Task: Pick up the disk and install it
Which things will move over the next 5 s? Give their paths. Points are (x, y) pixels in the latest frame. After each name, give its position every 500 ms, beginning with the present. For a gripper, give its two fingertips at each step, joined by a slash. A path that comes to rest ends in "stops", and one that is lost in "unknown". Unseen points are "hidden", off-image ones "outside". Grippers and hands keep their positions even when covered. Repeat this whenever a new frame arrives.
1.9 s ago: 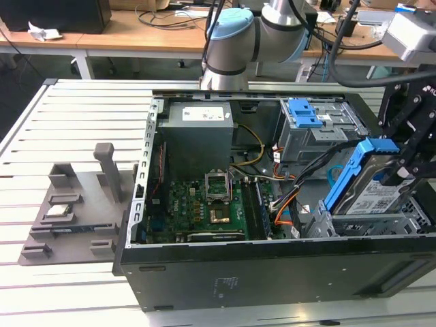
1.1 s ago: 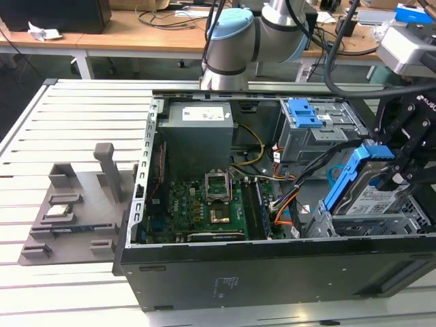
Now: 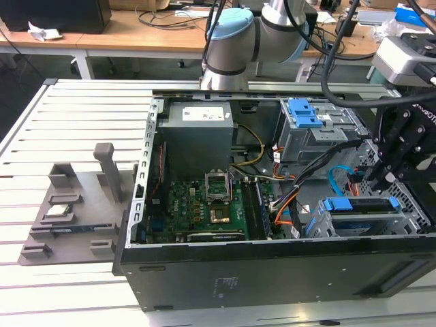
black two-finger gripper: (376, 188)/(369, 176) (375, 187)/(370, 179) (376, 186)/(372, 178) (379, 185)/(375, 177) (390, 182)/(386, 175) (401, 180)/(397, 173) (402, 179)/(398, 172) (398, 178)/(393, 171) (390, 176)/(385, 170) (386, 174)/(382, 167) (383, 168)/(379, 161)

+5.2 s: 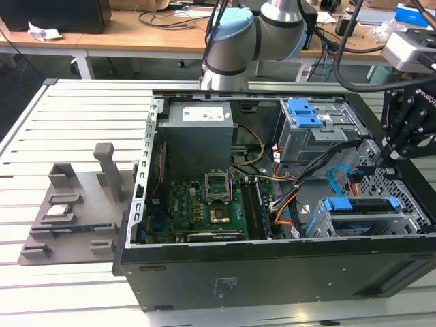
black two-finger gripper: (381, 166)/(377, 159) (383, 167)/(376, 158) (384, 168)/(375, 156) (382, 169)/(373, 156) (378, 171)/(369, 157) (375, 172)/(365, 158) (371, 173)/(362, 160) (368, 174)/(359, 164) (365, 174)/(360, 168) stops

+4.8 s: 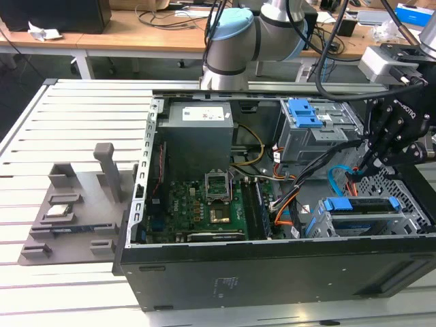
black power connector with red wires: (364, 171) (364, 173) (364, 174) (369, 183) (372, 190) (374, 195) stops
black two-finger gripper: (365, 174)/(361, 169) (366, 175)/(362, 171) (367, 177)/(362, 172) (371, 187)/(367, 182) (374, 194)/(370, 189) (376, 198)/(372, 193) stops

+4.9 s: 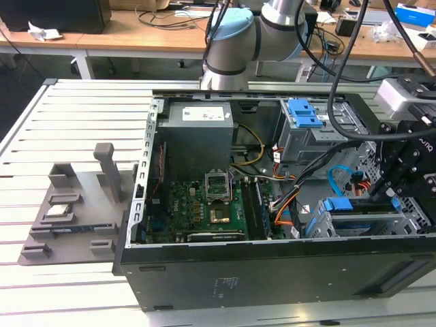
black two-finger gripper: (377, 201)/(372, 195) (382, 196)/(375, 187) (385, 190)/(377, 179) (386, 182)/(379, 173) (387, 175)/(380, 167) (388, 173)/(381, 165) (388, 171)/(382, 163) (389, 169)/(382, 161) (390, 167)/(383, 159) (391, 165)/(385, 157) (393, 163)/(386, 156)

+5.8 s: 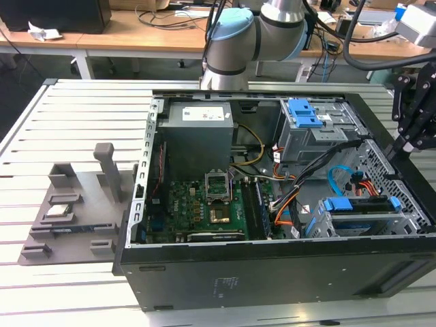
black two-finger gripper: (395, 160)/(388, 153) (388, 160)/(381, 153) (378, 160)/(371, 153) (369, 161)/(363, 153) (367, 165)/(360, 158) (365, 169)/(358, 160) (364, 172)/(356, 161) (363, 174)/(354, 162) (358, 181)/(350, 168) (356, 180)/(351, 172) (356, 180)/(352, 173)

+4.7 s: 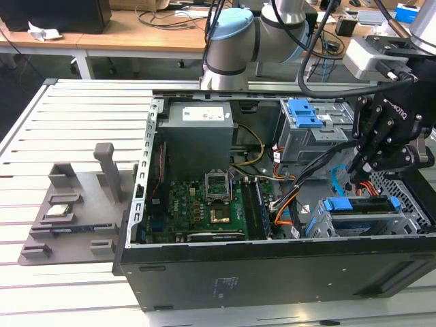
blue SATA data cable: (343, 178) (343, 178) (344, 178) (344, 180) (344, 181) (343, 182) (343, 183) (343, 184) (344, 185) (347, 185) (349, 185)
black two-finger gripper: (356, 180)/(352, 173) (356, 180)/(352, 173) (356, 181)/(352, 174) (356, 184)/(352, 177) (356, 186)/(352, 179) (355, 189)/(351, 182) (354, 193)/(349, 186) (354, 196)/(349, 189) (356, 197)/(352, 191) (360, 198)/(356, 191) (364, 199)/(360, 192)

